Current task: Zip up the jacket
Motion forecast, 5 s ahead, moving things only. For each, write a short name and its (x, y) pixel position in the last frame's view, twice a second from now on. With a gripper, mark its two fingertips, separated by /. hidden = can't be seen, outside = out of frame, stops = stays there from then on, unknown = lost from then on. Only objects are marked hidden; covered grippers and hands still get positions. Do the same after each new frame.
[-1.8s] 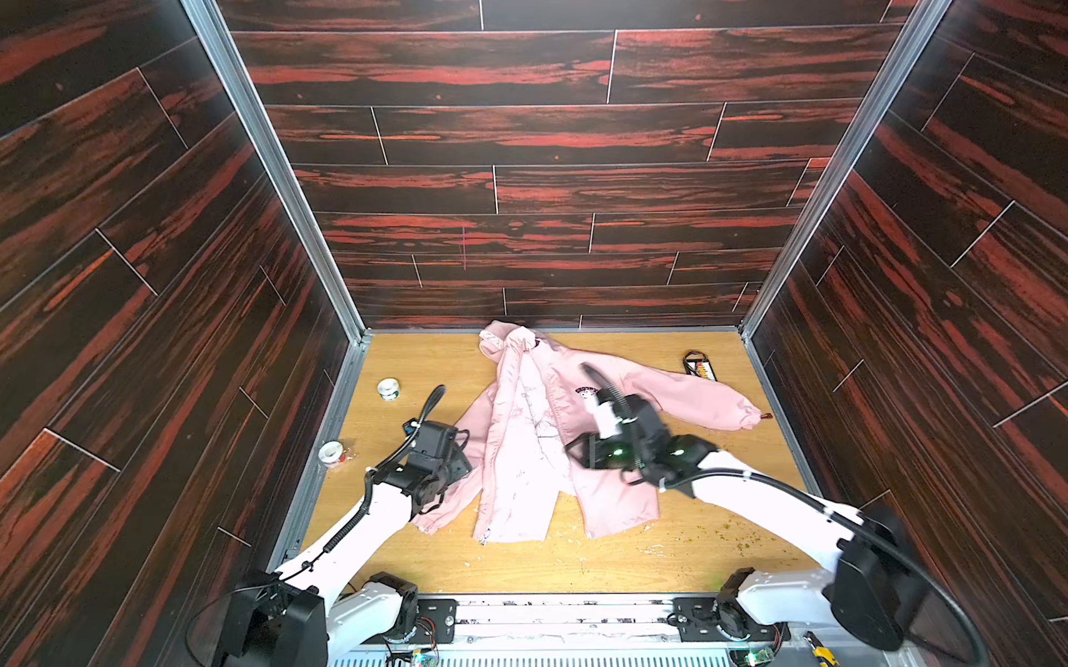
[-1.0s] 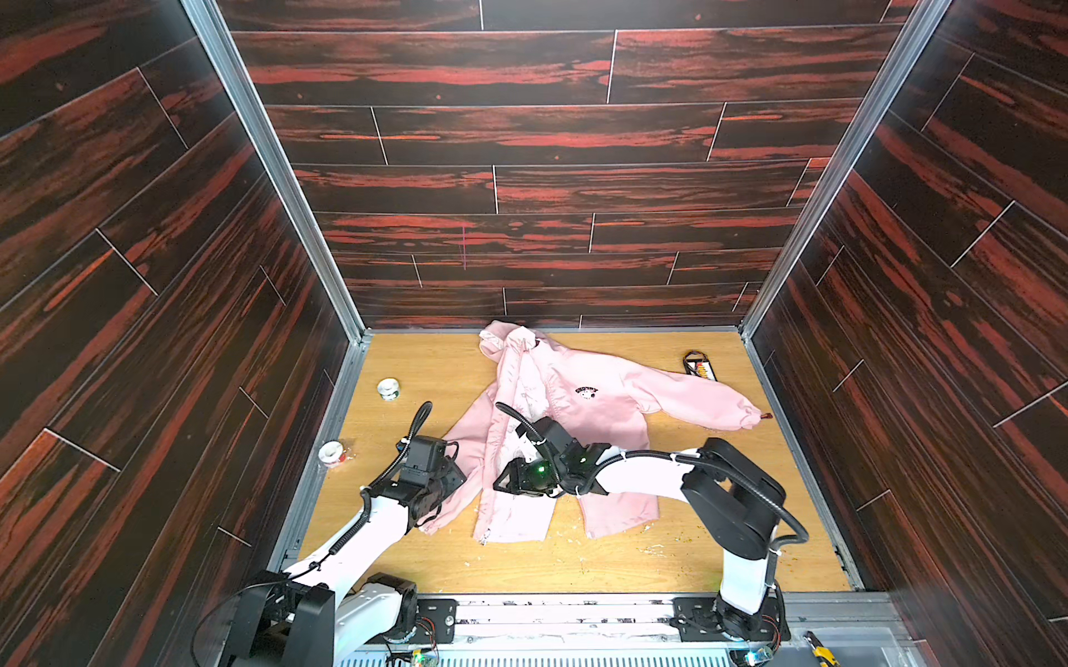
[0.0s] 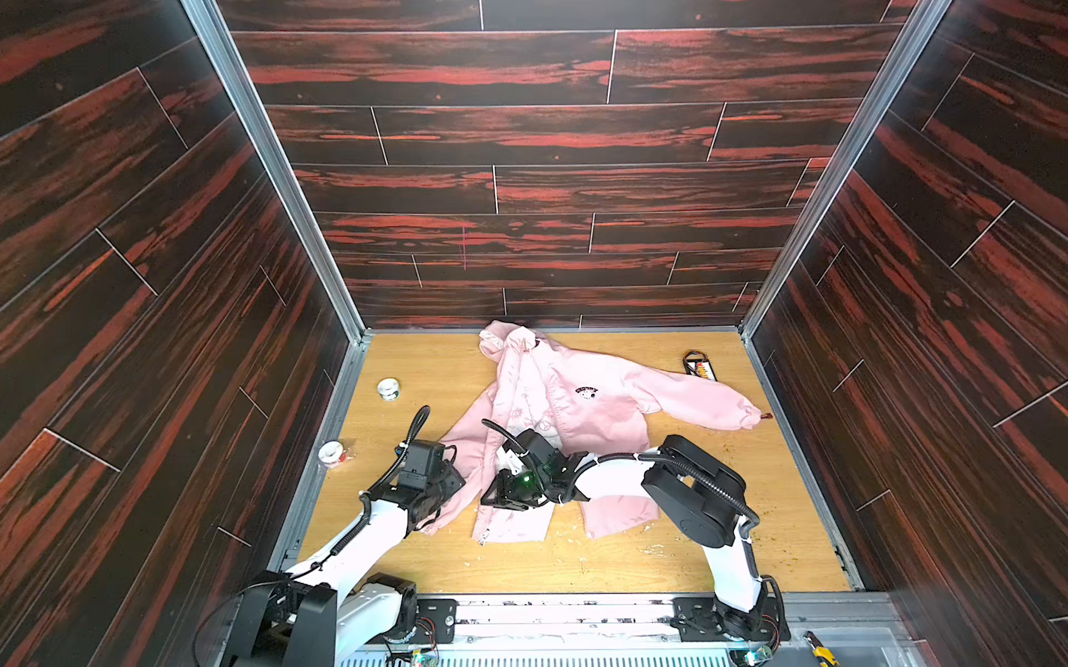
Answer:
robot's left gripper: (439, 490)/(458, 474) (437, 490)/(459, 470) (444, 452)/(463, 425) (433, 424)/(450, 396) (446, 455)/(465, 441) (487, 438)/(515, 439) (508, 423)/(521, 423) (513, 430)/(513, 430) (507, 433)/(507, 433) (509, 430)/(510, 430) (522, 433)/(523, 433)
robot's right gripper: (482, 502)/(492, 504) (481, 501)/(481, 502) (486, 461)/(487, 462) (466, 379)/(467, 380) (462, 377)/(462, 377) (462, 378)/(463, 378) (468, 380)/(468, 380) (481, 383)/(482, 383) (491, 389)/(491, 389) (503, 391)/(504, 392) (503, 379)/(503, 379)

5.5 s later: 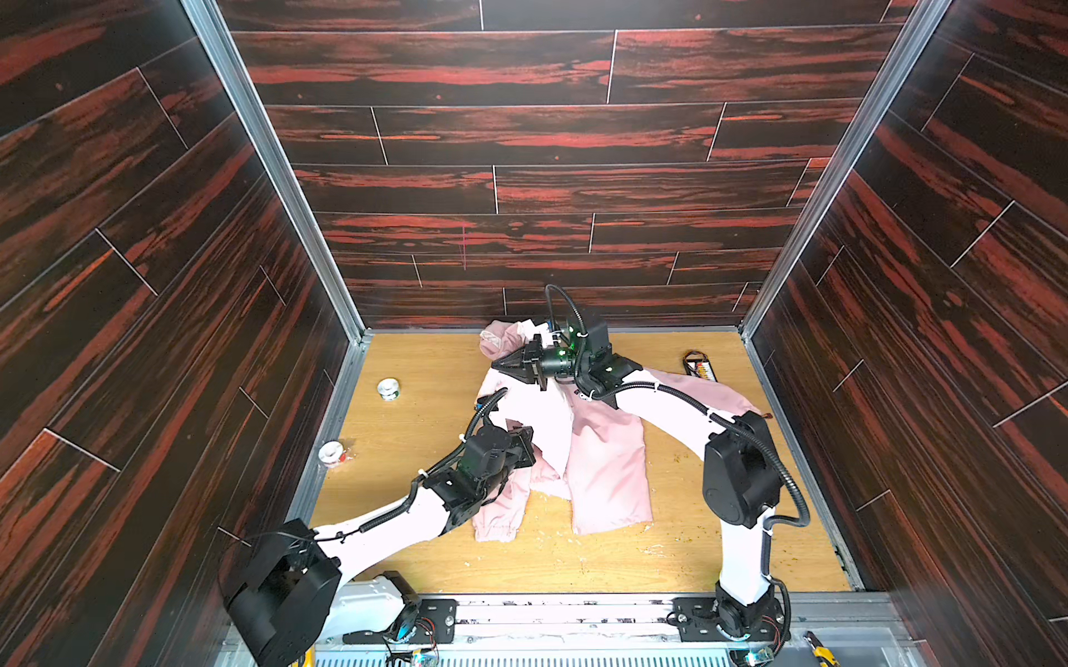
pink jacket: (579, 427) (578, 428) (576, 429) (567, 434) (554, 438) (535, 441) (523, 444) stops
robot's left gripper: (532, 433)/(533, 433) (528, 432)/(528, 432) (495, 457)/(495, 457) (468, 460)/(469, 460) (424, 406)/(424, 406) (426, 456)/(428, 455) (435, 502)/(458, 484) (490, 496)/(514, 484) (501, 479)/(522, 469) (494, 466)/(504, 461) (501, 462)/(501, 462)
robot's right gripper: (494, 362)/(495, 363) (487, 352)/(487, 353) (516, 358)/(516, 359) (542, 395)/(543, 396) (528, 407)/(529, 407) (523, 423)/(524, 423) (530, 441)/(531, 441) (529, 449)/(529, 449) (523, 439)/(523, 440) (521, 437)/(522, 438) (521, 441)/(527, 454)

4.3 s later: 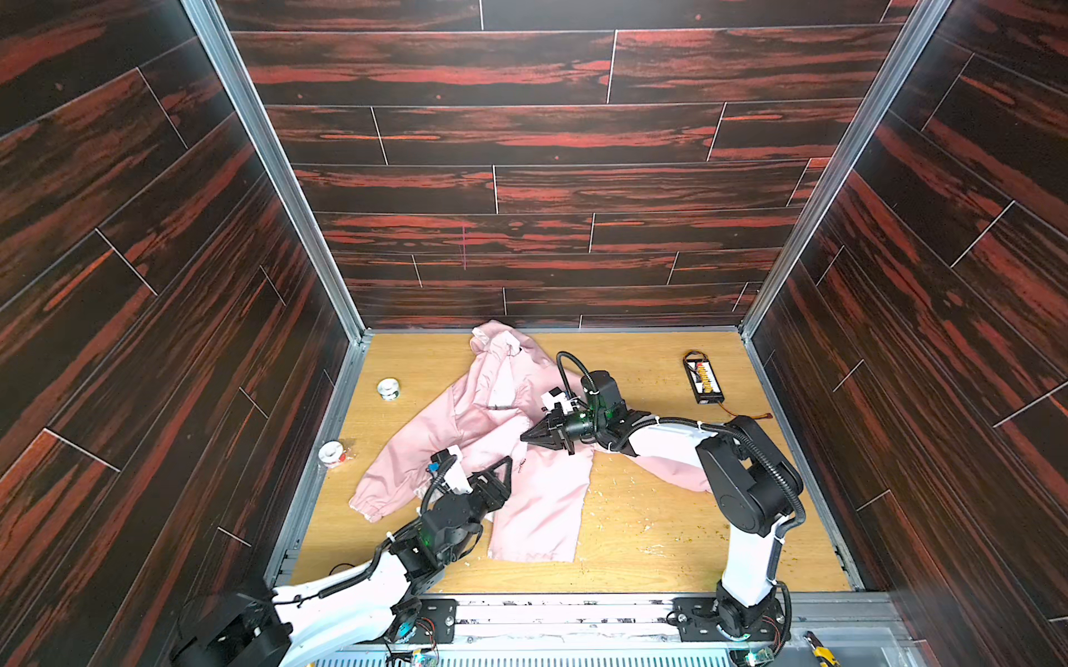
robot's left gripper: (495, 467)/(510, 460) (499, 466)/(499, 466) (505, 456)/(505, 455) (510, 455)/(510, 455) (504, 451)/(504, 451) (492, 461)/(508, 449) (506, 459)/(519, 452) (511, 459)/(519, 456) (515, 460)/(522, 457) (520, 457)/(530, 454) (523, 455)/(528, 453)

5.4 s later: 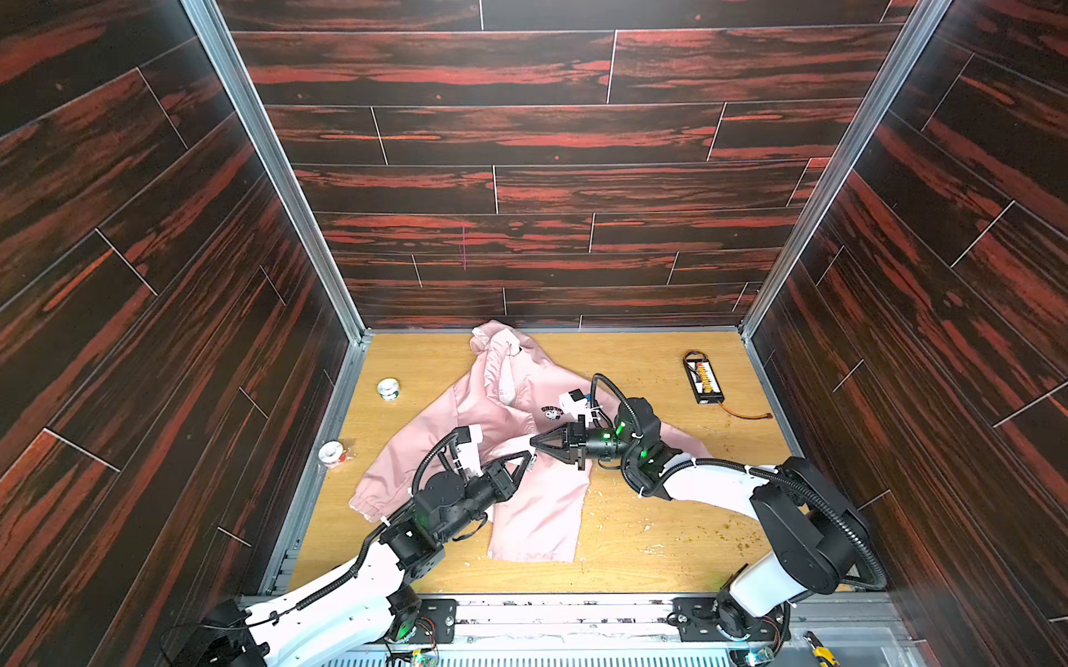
pink jacket: (521, 444) (521, 444) (521, 444) (521, 444) (522, 442) (527, 439) (531, 436) (550, 425) (558, 420) stops
robot's left gripper: (526, 455)/(529, 454) (529, 455)/(531, 454) (532, 454)/(533, 454) (528, 450)/(529, 450) (509, 458)/(509, 457) (489, 466)/(489, 466) (492, 470)/(492, 470) (533, 450)/(534, 449) (557, 466)/(558, 466) stops
robot's right gripper: (531, 442)/(531, 443) (533, 442)/(533, 443) (535, 442)/(535, 442) (552, 439)/(556, 449) (567, 514)/(584, 517) (563, 519)/(576, 519) (599, 486)/(600, 486) (636, 442)/(637, 442) (636, 441)/(655, 447) (623, 493)/(638, 501) (616, 510)/(629, 521)

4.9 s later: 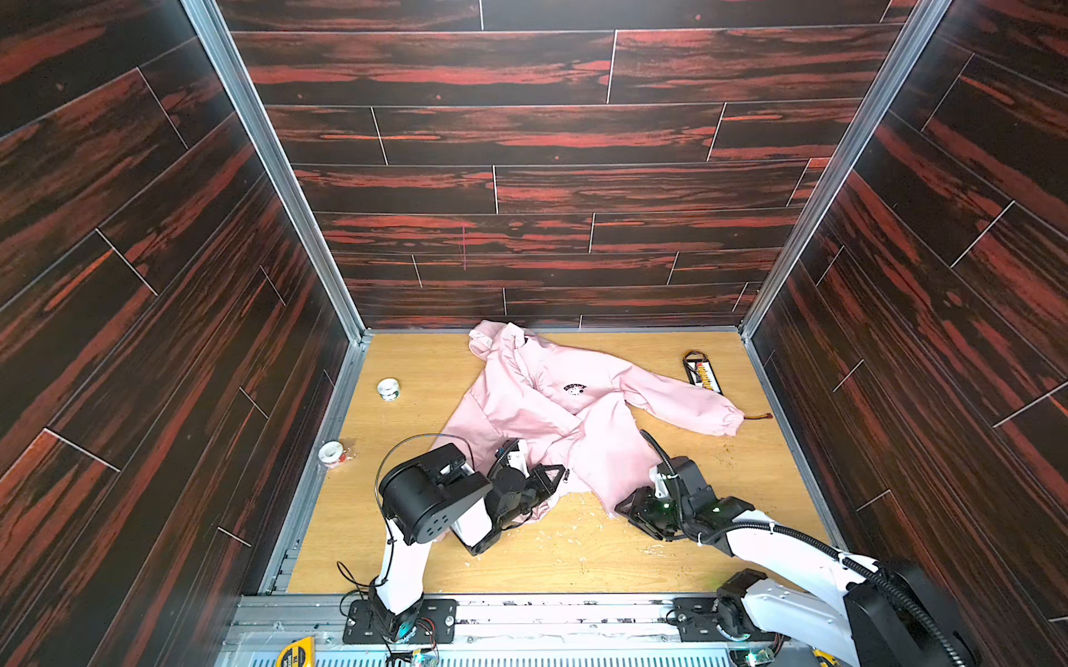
robot's right gripper: (616, 509)/(629, 520) (608, 497)/(616, 507) (611, 502)/(616, 509) (613, 494)/(618, 503) (614, 500)/(619, 507) (607, 504)/(611, 510) (608, 492)/(619, 503) (605, 495)/(614, 503) stops

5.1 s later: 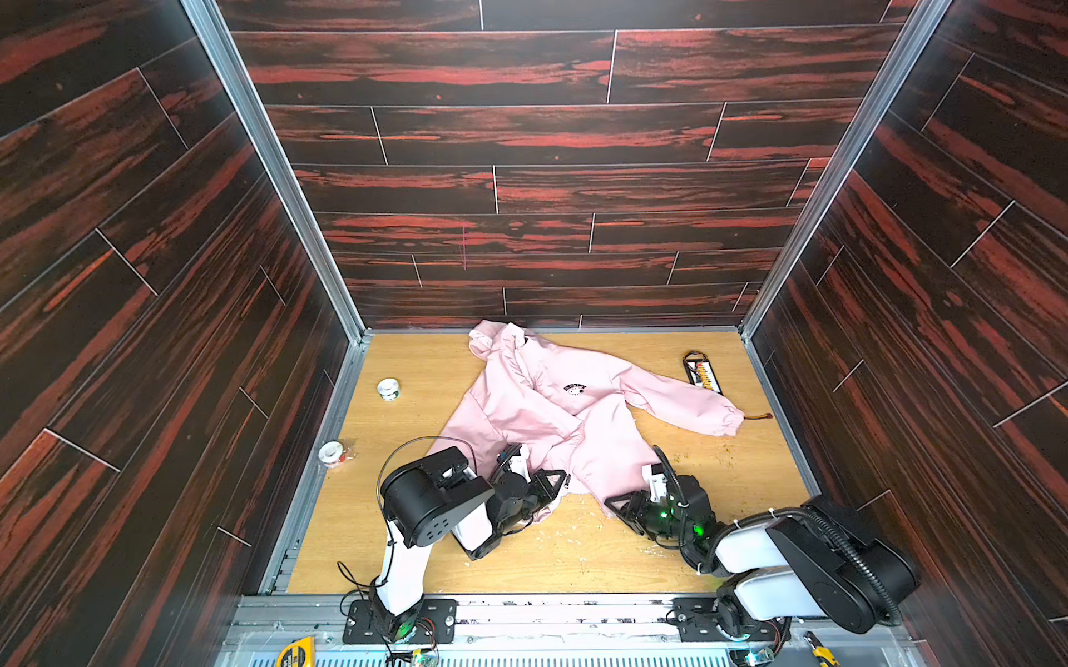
robot's left gripper: (565, 475)/(566, 475) (565, 475)/(566, 475) (565, 476)/(566, 475) (566, 476)/(566, 476) (566, 476)/(566, 475) (566, 476)/(567, 475) (566, 476)/(567, 476) (567, 477)/(567, 476) (567, 475)/(567, 475) (574, 447)/(575, 447) (571, 433)/(572, 433)
robot's right gripper: (606, 503)/(611, 508) (607, 506)/(611, 509) (606, 509)/(609, 512) (607, 511)/(609, 512) (607, 509)/(609, 511) (609, 506)/(611, 509) (608, 507)/(611, 509) (609, 509)/(611, 511) (609, 509)/(609, 510) (609, 462)/(609, 462) (625, 430)/(625, 430)

